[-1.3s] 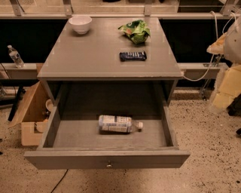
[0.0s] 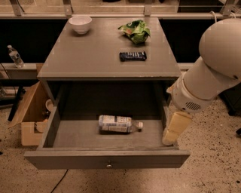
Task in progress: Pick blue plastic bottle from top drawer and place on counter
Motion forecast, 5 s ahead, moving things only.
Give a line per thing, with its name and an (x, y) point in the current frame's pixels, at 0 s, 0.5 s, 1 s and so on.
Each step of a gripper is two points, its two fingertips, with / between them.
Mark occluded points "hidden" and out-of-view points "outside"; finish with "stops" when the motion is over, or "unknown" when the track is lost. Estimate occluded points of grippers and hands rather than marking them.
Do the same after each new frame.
plastic bottle with blue-white label: (119, 124) (119, 124) (119, 124) (119, 124) (119, 124) (119, 124) (119, 124) (119, 125) (124, 120) (125, 111) (127, 101)
robot gripper with yellow fingers: (167, 142)/(166, 94) (154, 142)/(154, 102) (140, 140)/(143, 106) (133, 138)/(136, 107) (125, 135)/(128, 108) (119, 136)/(122, 110) (115, 136)/(118, 113) (114, 134)/(117, 117) (120, 128)/(124, 113) (121, 119)/(124, 103) (123, 110)/(124, 93)

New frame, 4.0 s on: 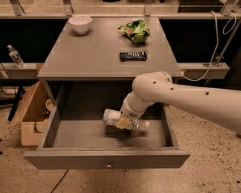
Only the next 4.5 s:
plastic bottle with blue-white label: (124, 120) (125, 111) (127, 101) (125, 87) (123, 80) (119, 71) (110, 62) (100, 54) (92, 53) (91, 51)
robot gripper with yellow fingers: (120, 128)/(124, 113) (121, 119)/(124, 103) (123, 110)/(124, 93) (122, 97)/(122, 79) (120, 90)/(119, 71) (115, 82)/(115, 63) (107, 71)/(107, 54) (96, 62)/(98, 46) (88, 61)/(90, 45) (86, 58)/(89, 43)

